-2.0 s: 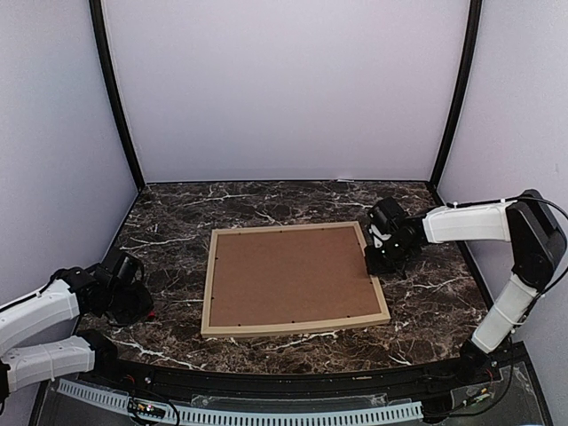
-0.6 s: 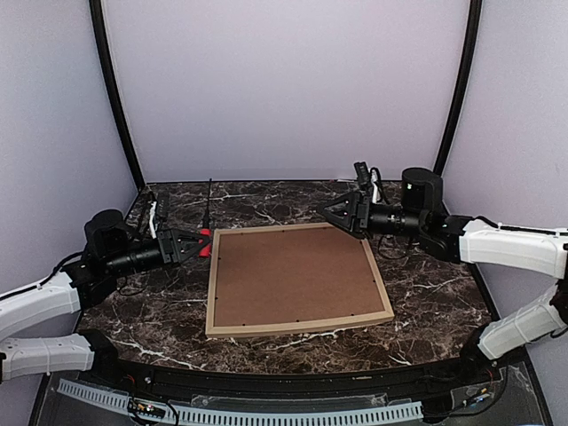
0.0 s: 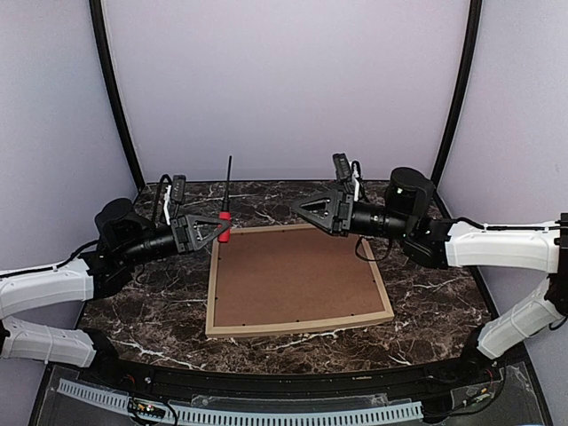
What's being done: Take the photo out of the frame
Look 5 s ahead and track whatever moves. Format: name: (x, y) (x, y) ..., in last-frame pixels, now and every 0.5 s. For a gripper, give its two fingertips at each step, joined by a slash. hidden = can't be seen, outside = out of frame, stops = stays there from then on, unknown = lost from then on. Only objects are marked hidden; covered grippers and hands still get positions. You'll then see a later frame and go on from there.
red-handled screwdriver: (226, 207) (237, 202) (249, 200) (258, 203) (260, 203) (261, 203) (262, 203) (281, 221) (302, 249) (308, 272) (302, 273)
robot's left gripper: (227, 225)/(228, 224) (239, 220)/(238, 220) (250, 220)/(247, 220) (258, 224)/(255, 224) (262, 223)/(260, 223) (264, 224)/(262, 224) (264, 224)/(262, 224) (258, 246)/(258, 243) (240, 243)/(246, 242) (248, 236)/(259, 233) (268, 248)/(278, 244)
robot's right gripper: (292, 207)/(297, 214) (289, 206)/(292, 210) (277, 207)/(280, 209) (258, 207)/(264, 208) (256, 207)/(258, 208) (253, 210)/(257, 212) (253, 211)/(257, 212) (275, 228)/(279, 229) (303, 258)/(309, 256) (304, 281)/(310, 277) (293, 284)/(298, 280)

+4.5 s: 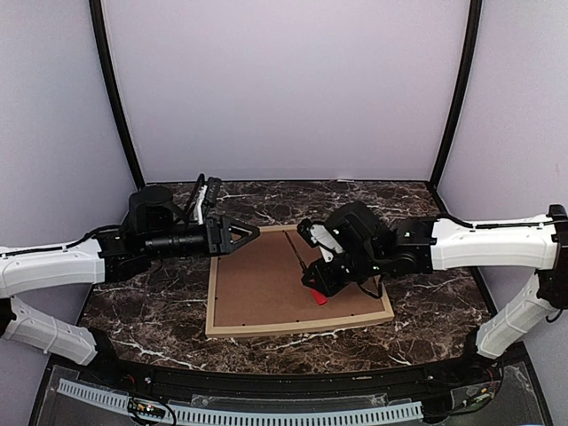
red-handled screwdriver: (308, 272) (302, 273) (295, 274) (292, 268) (287, 256) (283, 243) (276, 229) (282, 202) (295, 200) stops
robot's left gripper: (248, 236)/(259, 233) (268, 248)/(278, 244) (278, 250)/(282, 248) (280, 247)/(281, 246) (264, 227)/(265, 226) (256, 212)/(257, 211) (247, 200)/(249, 199) (247, 174)/(248, 173) (265, 175)/(264, 174) stops
robot's right gripper: (304, 281)/(310, 277) (293, 284)/(298, 280) (293, 284)/(298, 280) (286, 285)/(308, 269) (294, 255)/(320, 245) (306, 219)/(327, 219) (322, 202)/(338, 208) (327, 193)/(328, 199) (309, 186)/(307, 192) (291, 190)/(293, 195) (288, 195)/(291, 198)

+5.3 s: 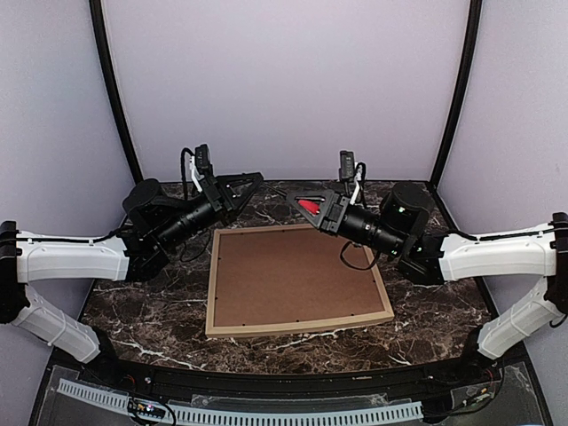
wooden picture frame: (295, 275) (295, 275) (295, 275) (295, 275) (295, 275) (295, 275) (295, 275) (295, 275) (297, 275) (314, 278) (338, 282)
red-handled screwdriver: (296, 200) (295, 200) (294, 201) (302, 206) (324, 224) (340, 233) (345, 236) (346, 239) (347, 242) (350, 248) (352, 250)
robot's left gripper: (261, 179)/(261, 178) (259, 177)/(258, 176) (258, 179)/(258, 177) (244, 212)/(246, 205) (202, 248)/(215, 241) (194, 278)/(214, 278) (201, 282)/(217, 283) (208, 283)/(217, 283) (212, 287)/(221, 286) (230, 289)/(238, 288) (254, 291)/(262, 290)
robot's right gripper: (287, 198)/(290, 201) (286, 199)/(288, 200) (286, 200)/(287, 201) (293, 210)/(297, 211) (324, 227)/(329, 227) (339, 236)/(345, 237) (343, 236)/(349, 237) (345, 240)/(351, 241) (344, 242)/(350, 242) (349, 247)/(355, 247) (350, 251)/(357, 251)

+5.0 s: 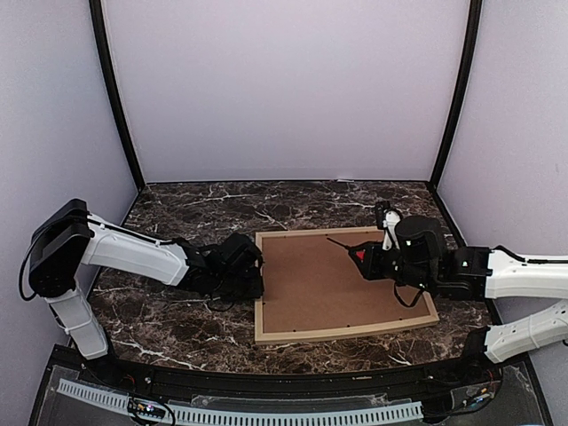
wooden picture frame: (340, 282) (351, 286) (352, 285) (342, 278) (340, 277) (338, 277) (338, 277) (338, 277) (325, 275) (304, 268) (299, 268)
red-handled screwdriver: (352, 250) (358, 251) (359, 257) (357, 258) (352, 259) (352, 260) (359, 259) (361, 259) (361, 260) (358, 262) (356, 263)
robot's left gripper: (256, 292)/(263, 290) (266, 292)/(274, 292) (266, 288)/(273, 288) (245, 278)/(250, 276) (217, 288)/(226, 285) (236, 250)/(254, 247) (249, 257)/(268, 257) (257, 256)/(265, 256) (249, 257)/(255, 257) (216, 263)/(222, 261) (216, 272)/(222, 270)
robot's right gripper: (350, 251)/(357, 251) (357, 252)/(363, 252) (356, 258)/(363, 258) (354, 261)/(361, 261) (348, 262)/(355, 262) (348, 260)/(354, 260) (357, 257)/(363, 258) (360, 260)/(366, 260) (359, 261)/(365, 261) (354, 264)/(361, 264) (353, 263)/(360, 263)

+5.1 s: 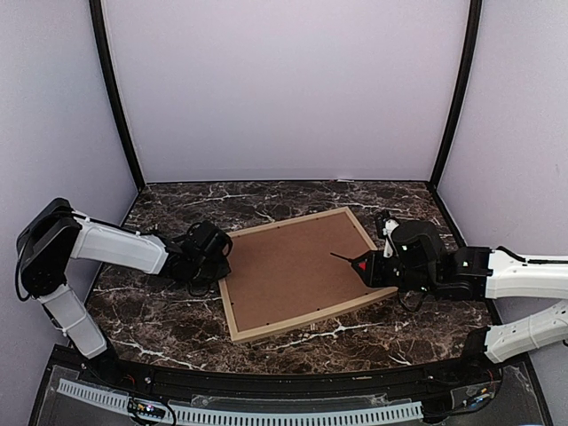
wooden picture frame: (299, 268) (309, 271) stops
red-handled screwdriver: (356, 263) (353, 263) (339, 270) (313, 283) (288, 303) (288, 304) (291, 306) (289, 309) stops
robot's left gripper: (218, 273)/(223, 271) (235, 283)/(248, 276) (221, 292)/(241, 285) (219, 309)/(231, 309) (235, 312)/(244, 311) (240, 310)/(248, 310) (243, 310)/(251, 309) (245, 314)/(252, 314) stops
robot's right gripper: (353, 263)/(360, 263) (353, 263)/(359, 264) (342, 269)/(348, 269) (310, 284)/(316, 283) (284, 308)/(290, 305) (287, 306)/(293, 304) (289, 308)/(295, 306) (287, 311)/(293, 309) (284, 312)/(290, 309) stops

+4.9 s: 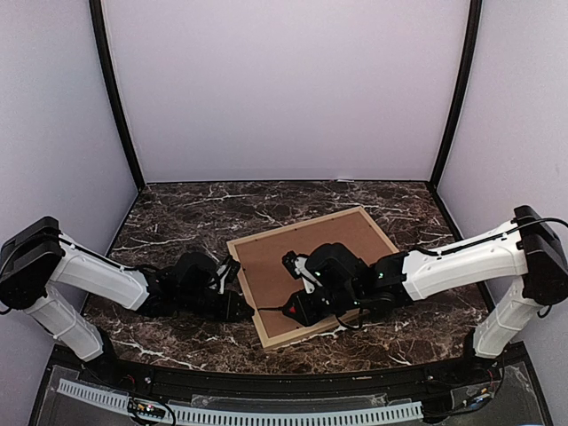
red-handled screwdriver: (286, 309) (285, 310) (284, 310) (284, 310) (283, 310) (282, 310) (281, 310) (277, 317) (274, 310) (309, 286) (331, 273)
robot's left gripper: (249, 313)/(253, 313) (249, 313)/(253, 313) (249, 313)/(253, 313) (249, 313)/(253, 313) (249, 313)/(253, 313) (249, 313)/(253, 313) (249, 313)/(253, 312) (246, 314)/(250, 314) (232, 312)/(239, 312) (216, 294)/(238, 294) (219, 280)/(249, 280)
robot's right gripper: (283, 313)/(289, 310) (282, 313)/(288, 310) (281, 314)/(287, 311) (280, 314)/(286, 311) (277, 315)/(284, 312) (275, 316)/(281, 313) (275, 316)/(281, 313) (274, 318)/(281, 315) (268, 314)/(273, 310) (308, 288)/(314, 284) (328, 274)/(335, 271)

